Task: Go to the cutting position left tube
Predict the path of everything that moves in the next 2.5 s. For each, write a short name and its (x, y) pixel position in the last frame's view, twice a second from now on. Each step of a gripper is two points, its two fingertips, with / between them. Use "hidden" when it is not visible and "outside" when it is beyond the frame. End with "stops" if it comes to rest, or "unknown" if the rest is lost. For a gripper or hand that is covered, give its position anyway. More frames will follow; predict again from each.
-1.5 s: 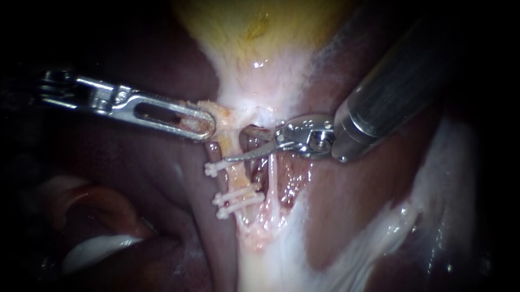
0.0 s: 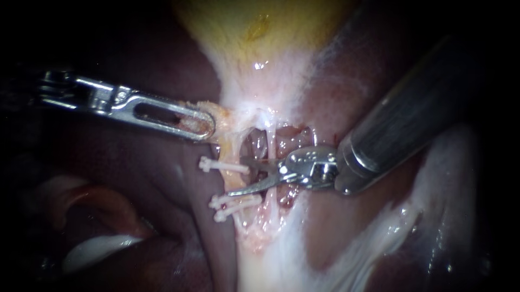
right gripper: (228, 195)/(240, 159) (229, 196)/(239, 160) (229, 198)/(238, 163) (229, 202)/(238, 168) (228, 205)/(238, 173) (212, 204)/(228, 174)

